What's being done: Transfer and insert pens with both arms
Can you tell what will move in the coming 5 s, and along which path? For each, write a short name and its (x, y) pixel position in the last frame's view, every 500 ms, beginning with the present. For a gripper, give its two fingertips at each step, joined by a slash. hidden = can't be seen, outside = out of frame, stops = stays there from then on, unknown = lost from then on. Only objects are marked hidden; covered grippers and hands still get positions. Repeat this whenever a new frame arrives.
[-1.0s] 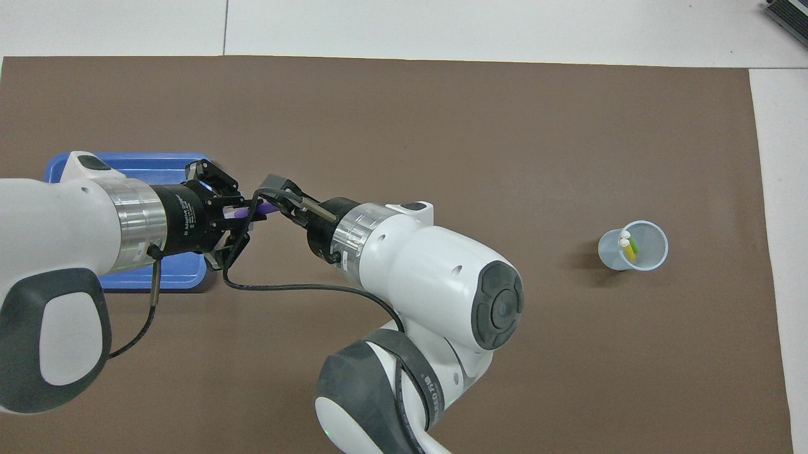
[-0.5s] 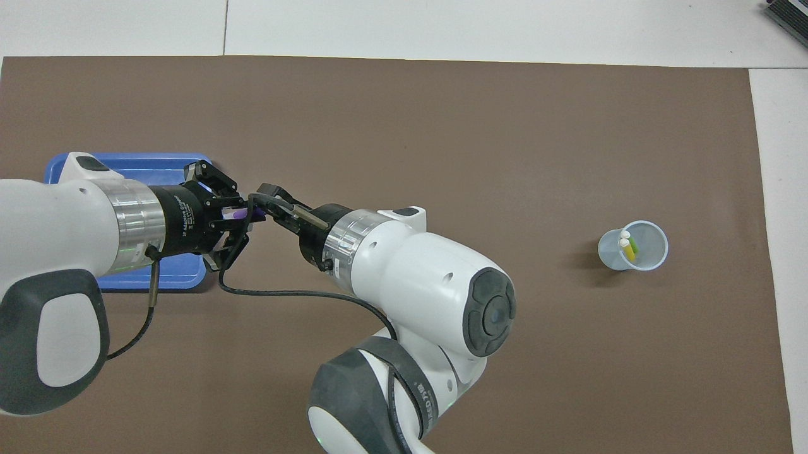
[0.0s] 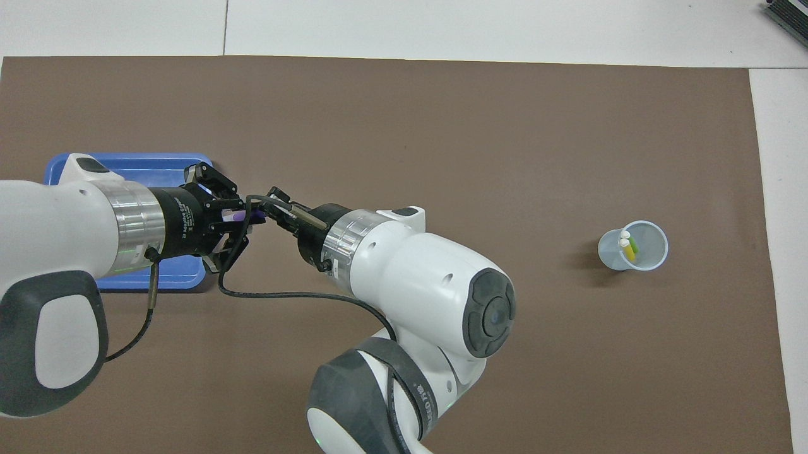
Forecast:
purple pen: (251, 216) (252, 215) (260, 211) (351, 209) (469, 219) (633, 222) (639, 224) (635, 234) (634, 238) stops
robot's left gripper: (255, 206)/(257, 217) (254, 206)/(257, 217) (240, 182)/(252, 241) (222, 204)/(201, 262) (172, 239)/(127, 274) (125, 256)/(66, 271) (87, 261)/(28, 271) (87, 258)/(27, 266) (101, 237)/(37, 238) (86, 213)/(16, 211) (101, 213)/(32, 210)
robot's right gripper: (274, 211)/(265, 204) (274, 211)/(265, 204) (293, 205)/(284, 199) (374, 197)/(365, 193) (509, 205)/(499, 206) (639, 204)/(629, 209) (648, 196)/(639, 202) (648, 209)/(640, 214) (677, 203)/(639, 228) (715, 215)/(659, 243) (742, 229)/(678, 257)

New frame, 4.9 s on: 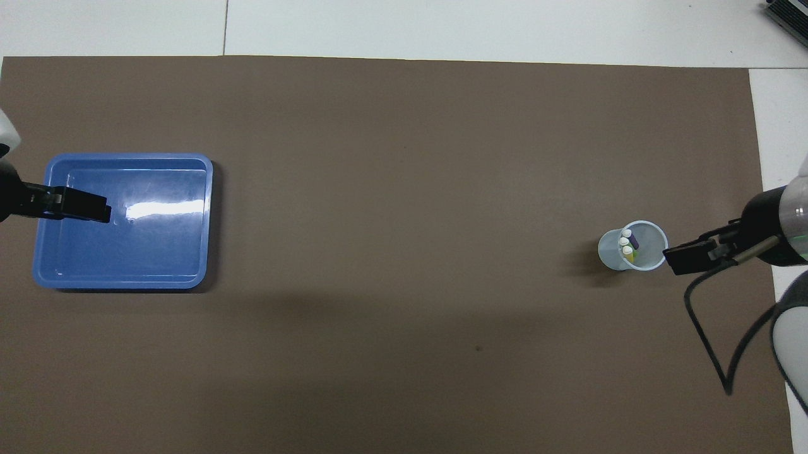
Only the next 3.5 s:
robot's left gripper: (102, 213)/(33, 209) (95, 214)/(26, 211) (95, 227)/(26, 225) stops
robot's right gripper: (733, 229)/(671, 256) (724, 219)/(662, 248) (713, 204)/(652, 231) (705, 204)/(640, 229) (722, 203)/(656, 226) (723, 204)/(657, 225) (735, 215)/(667, 231) (751, 215)/(682, 228)

